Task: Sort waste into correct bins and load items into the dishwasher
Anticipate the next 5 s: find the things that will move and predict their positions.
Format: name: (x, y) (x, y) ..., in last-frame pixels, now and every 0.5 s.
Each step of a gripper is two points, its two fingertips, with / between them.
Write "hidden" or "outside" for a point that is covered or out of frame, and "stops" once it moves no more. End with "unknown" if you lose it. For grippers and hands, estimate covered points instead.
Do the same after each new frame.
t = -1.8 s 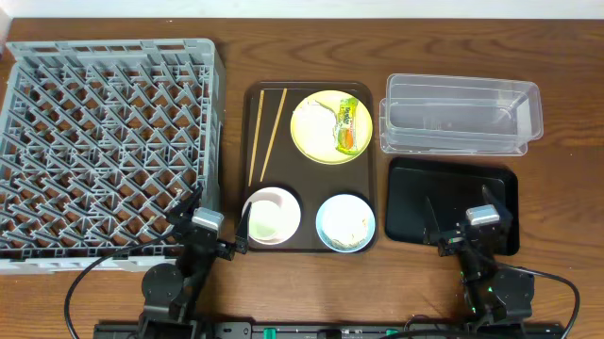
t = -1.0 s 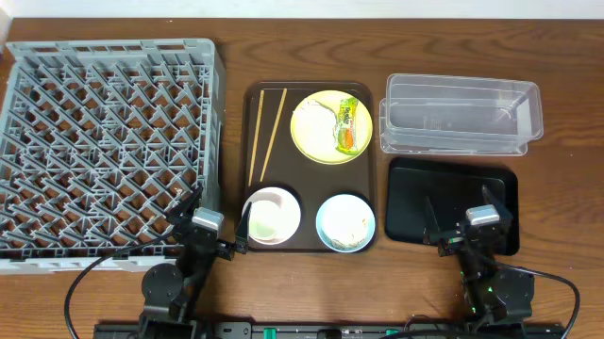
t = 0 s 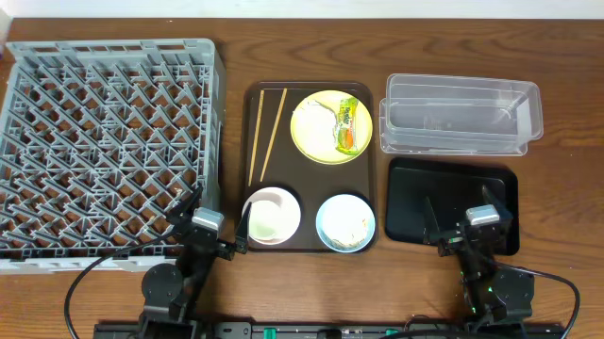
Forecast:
crumpled white napkin: (316, 125) (316, 125) (316, 125) (316, 125) (316, 125) (316, 125) (352, 101) (407, 85) (425, 122) stops
left gripper: (201, 187)/(250, 202) (218, 186)/(263, 210) (179, 176)/(256, 194) (188, 163)/(255, 178) (196, 162)/(256, 177) stops
right gripper: (428, 198)/(484, 186) (410, 205)/(463, 185) (420, 200)/(469, 172) (402, 166)/(438, 150) (340, 133)/(346, 107) (319, 137)/(314, 108) (355, 113)/(352, 96) (408, 92)/(408, 86) (398, 113)/(396, 81) (338, 138)/(352, 112) (329, 138)/(343, 121)

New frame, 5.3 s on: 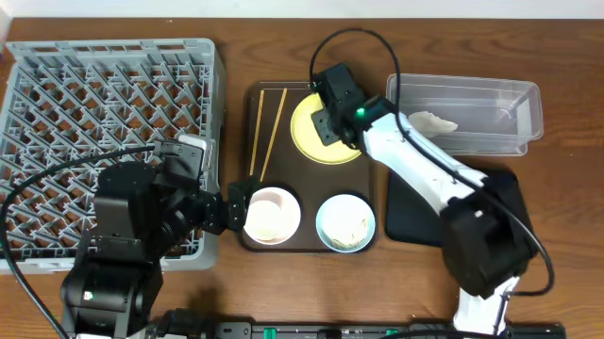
yellow-green snack wrapper: hidden hidden (413, 75) (425, 89) (444, 110) (451, 117) stops
white cup: (263, 219) (263, 219) (263, 219) (263, 219) (263, 219) (263, 219) (263, 219) (278, 210) (302, 176) (307, 174) (298, 176)
left gripper: (196, 162)/(256, 178) (196, 162)/(256, 178) (196, 162)/(256, 178) (196, 162)/(256, 178) (196, 162)/(256, 178) (196, 162)/(256, 178) (196, 162)/(256, 178) (202, 167)/(256, 185) (213, 163)/(259, 178) (263, 151)/(269, 154) (272, 165)/(277, 167)
right gripper: (331, 135)/(343, 122) (337, 139)/(343, 132) (394, 104)/(397, 98) (390, 117)/(395, 105) (344, 162)/(354, 140) (308, 193)/(320, 176) (283, 216)/(296, 209) (290, 210)/(298, 205) (315, 169)/(320, 159) (318, 162)/(324, 153) (314, 161)/(312, 150)

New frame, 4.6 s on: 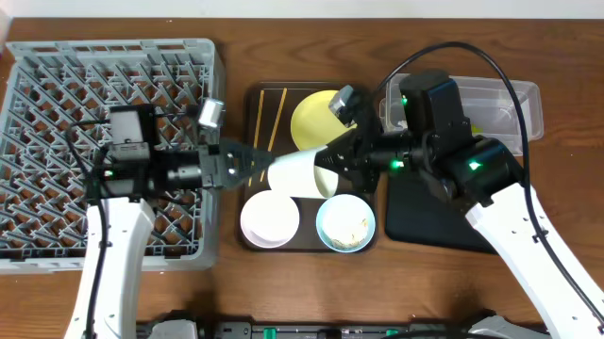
white cup: (303, 174) (297, 176) (290, 179) (286, 174) (242, 181) (184, 208) (166, 225) (176, 230) stops
left gripper: (270, 156)/(276, 158) (272, 168)/(278, 171) (274, 180)/(281, 183) (276, 182)/(283, 185) (232, 179)/(242, 188) (181, 195)/(189, 216) (169, 197)/(175, 230) (162, 175)/(183, 212) (173, 178)/(200, 189) (178, 179)/(205, 186) (179, 179)/(207, 186)
right gripper: (315, 161)/(321, 151) (313, 161)/(309, 150) (311, 162)/(297, 150) (312, 161)/(300, 144) (325, 167)/(327, 158) (333, 171)/(340, 168) (335, 171)/(342, 169) (331, 175)/(338, 171) (316, 206)/(331, 203) (317, 214)/(329, 211) (320, 214)/(329, 211)

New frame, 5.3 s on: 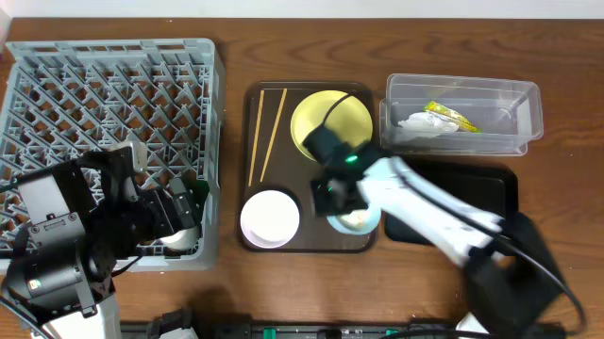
light blue bowl: (353, 207) (388, 185) (399, 189) (409, 192) (415, 189) (419, 191) (412, 182) (393, 185) hidden (333, 193) (338, 192)
rice and food scraps: (354, 210) (394, 189) (410, 200) (423, 209) stops
right gripper: (324, 207)/(331, 204) (367, 184)/(372, 177) (389, 189)/(394, 187) (408, 193)/(413, 195) (413, 188)/(418, 191) (417, 188)/(422, 191) (410, 182)/(415, 185) (377, 191)/(383, 192) (326, 212)/(334, 208) (314, 212)/(323, 207) (327, 194)/(348, 188)

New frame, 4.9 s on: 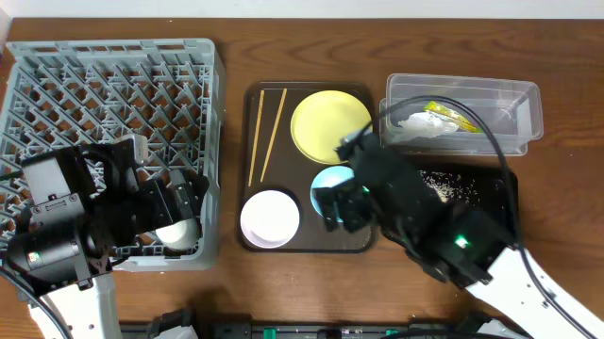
wooden chopstick: (274, 135) (274, 135) (274, 135) (274, 135) (274, 135) (274, 135) (274, 135) (274, 135) (273, 136) (271, 140) (228, 135)
left gripper: (179, 172)/(207, 179) (179, 172)/(207, 179) (179, 172)/(207, 179) (179, 172)/(207, 179) (179, 172)/(207, 179) (185, 168)/(212, 176) (215, 152)/(238, 160) (243, 147)/(260, 153) (266, 144)/(278, 147) (268, 144)/(274, 145) (226, 140)/(231, 141)
right gripper: (315, 195)/(332, 190) (401, 190)/(447, 175) (414, 191)/(462, 182) (426, 191)/(478, 188) (436, 191)/(490, 193) stops

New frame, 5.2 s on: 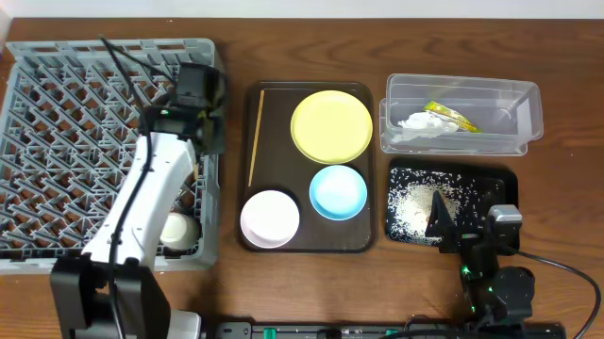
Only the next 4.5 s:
wooden chopstick: (256, 137) (256, 137) (256, 137) (258, 143) (230, 139) (202, 150) (199, 155) stops
left gripper: (198, 137)/(203, 138) (209, 139)/(219, 140) (239, 137)/(253, 140) (254, 146)/(262, 147) (227, 144)/(232, 145) (200, 148)/(207, 149) (242, 163)/(257, 167) (272, 172)/(288, 177) (296, 180)/(310, 184) (307, 187)/(318, 190)

